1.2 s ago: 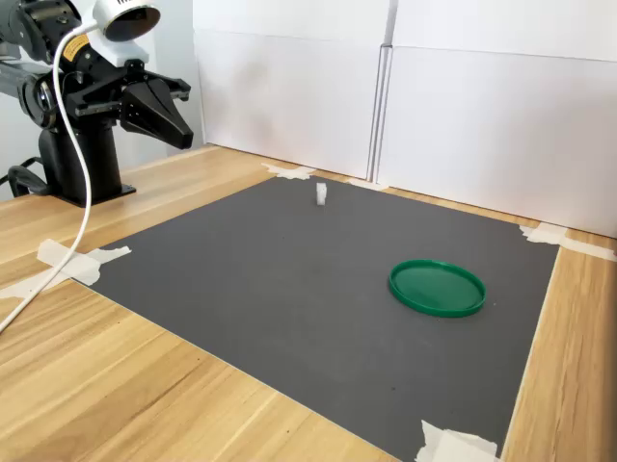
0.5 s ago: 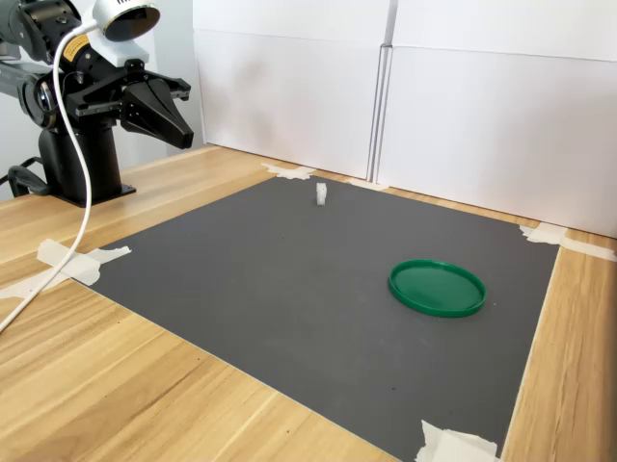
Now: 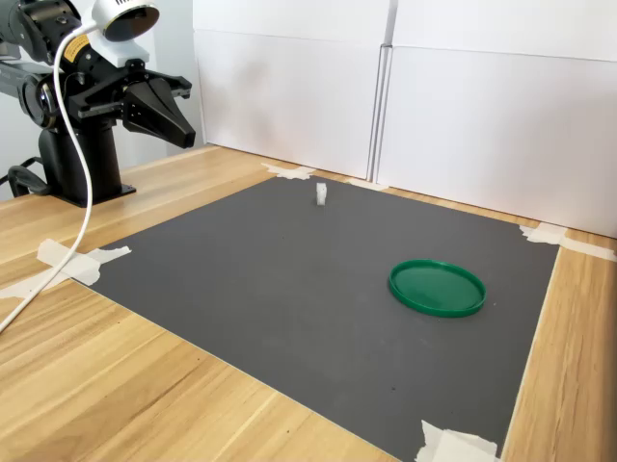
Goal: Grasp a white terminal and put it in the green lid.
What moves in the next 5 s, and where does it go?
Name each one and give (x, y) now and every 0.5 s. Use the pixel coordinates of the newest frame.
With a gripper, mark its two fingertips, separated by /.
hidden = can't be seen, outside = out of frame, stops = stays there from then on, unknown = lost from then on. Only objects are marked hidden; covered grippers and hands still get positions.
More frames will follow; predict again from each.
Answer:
gripper: (193, 146)/(193, 146) (213, 119)/(213, 119) (274, 112)/(274, 112) (328, 122)/(328, 122) (324, 94)/(324, 94) (302, 111)/(308, 112) (293, 112)/(329, 123) (311, 127)/(345, 138) (306, 165)/(337, 180) (305, 184)/(336, 201) (305, 189)/(334, 207)

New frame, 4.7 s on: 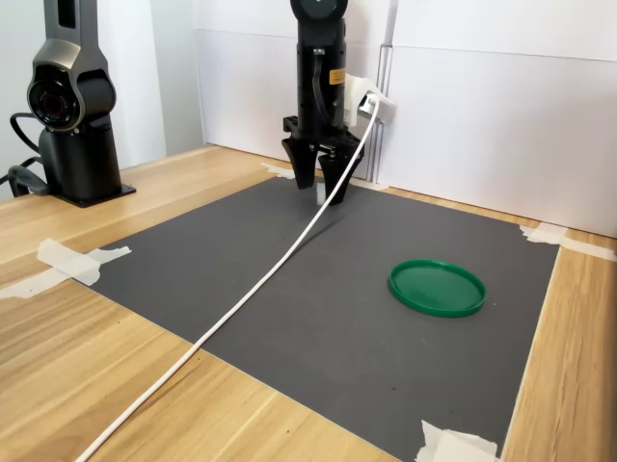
white terminal block: (321, 193) (321, 193) (321, 193) (336, 168) (357, 172) (401, 208) (430, 248) (428, 274) (423, 279) stops
gripper: (305, 186)/(335, 204) (308, 191)/(331, 205) (315, 194)/(327, 202) (324, 173)/(337, 182) (352, 166)/(365, 174) (401, 200)/(417, 211) (415, 248)/(432, 263) (417, 261)/(439, 280) (435, 224)/(470, 247) (456, 32)/(456, 31) outside

